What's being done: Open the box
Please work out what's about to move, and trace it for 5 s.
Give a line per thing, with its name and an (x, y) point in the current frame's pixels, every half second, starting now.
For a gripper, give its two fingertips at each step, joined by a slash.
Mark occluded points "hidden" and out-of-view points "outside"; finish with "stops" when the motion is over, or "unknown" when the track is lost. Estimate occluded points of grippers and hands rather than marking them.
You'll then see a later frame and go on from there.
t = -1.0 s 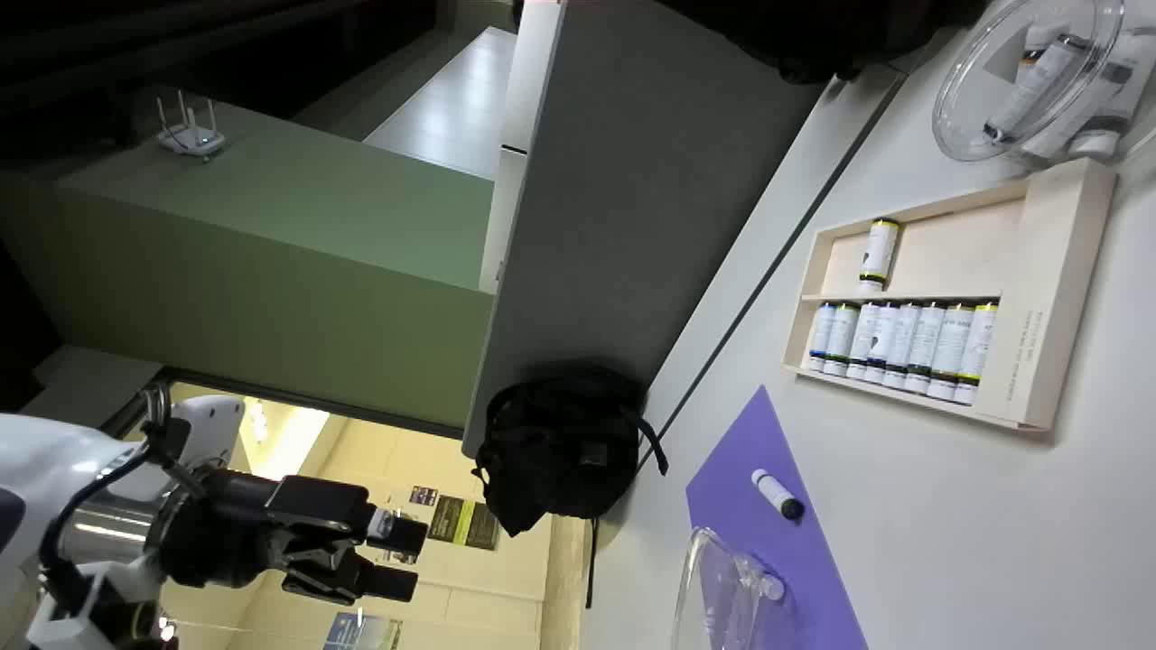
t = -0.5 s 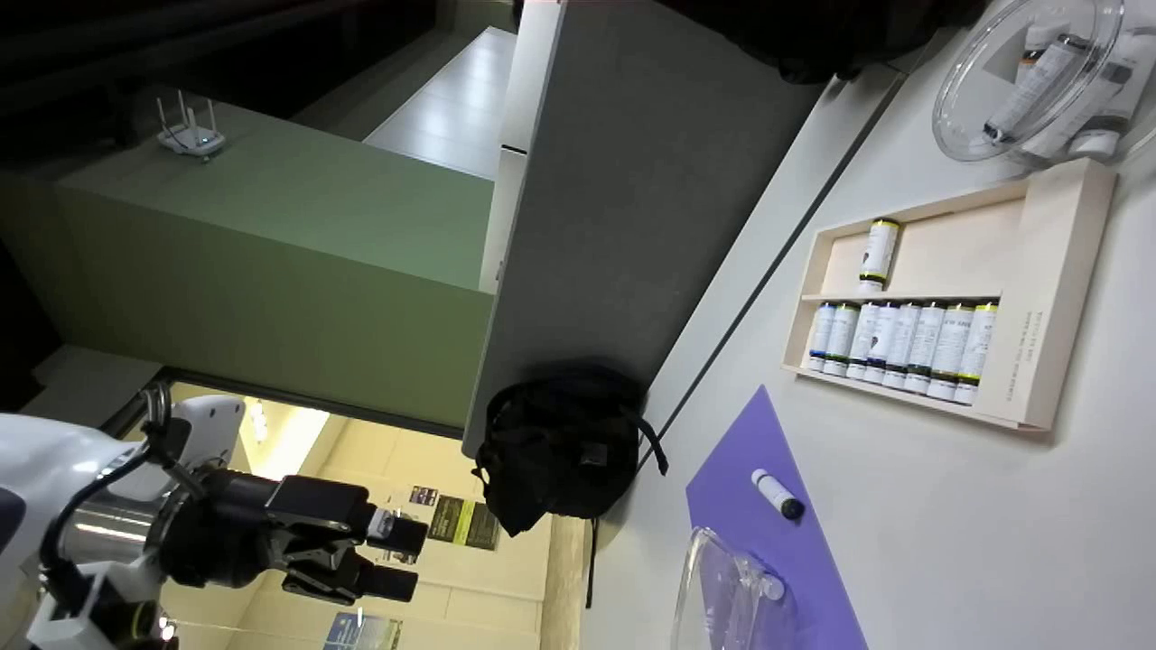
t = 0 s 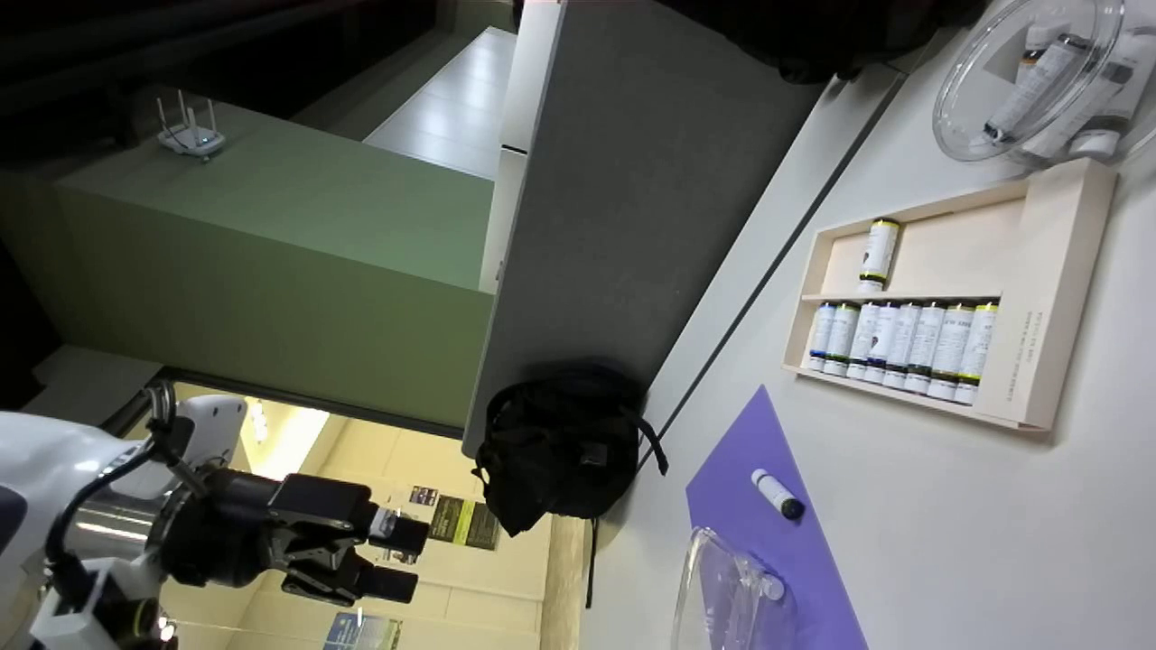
gripper: (424, 536)/(413, 584) (524, 501)/(469, 558) (654, 516)/(579, 561) (694, 526)/(617, 568) (745, 536)/(664, 580) (806, 567)/(725, 614) (798, 549)/(722, 592) (761, 558)/(681, 584) (762, 566)/(679, 579) (741, 566)/(658, 568) (713, 560)/(632, 548)

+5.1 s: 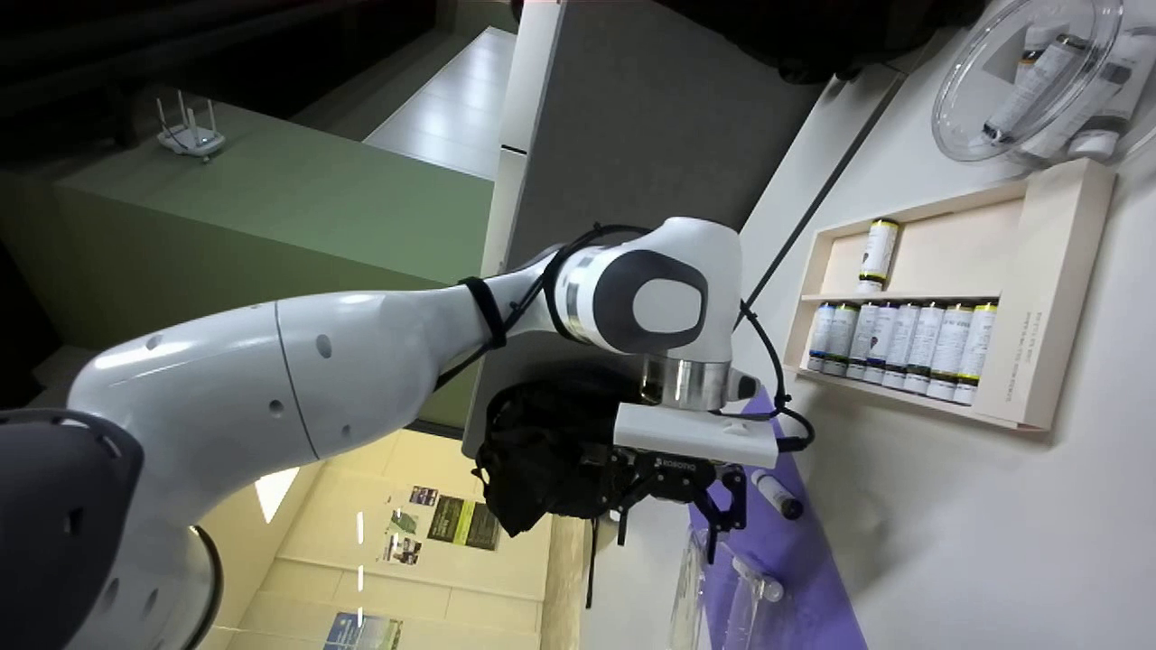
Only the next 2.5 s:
clear plastic box with hinged lid: (728, 601) (725, 601) (708, 598) (683, 589) (679, 580) (701, 579)
small white paint tube: (757, 576) (757, 576) (757, 576) (757, 576) (745, 558) (739, 547)
gripper: (708, 559)/(628, 544) (690, 555)/(616, 529) (668, 546)/(600, 520) (657, 540)/(594, 516) (631, 522)/(572, 506) (619, 503)/(561, 490)

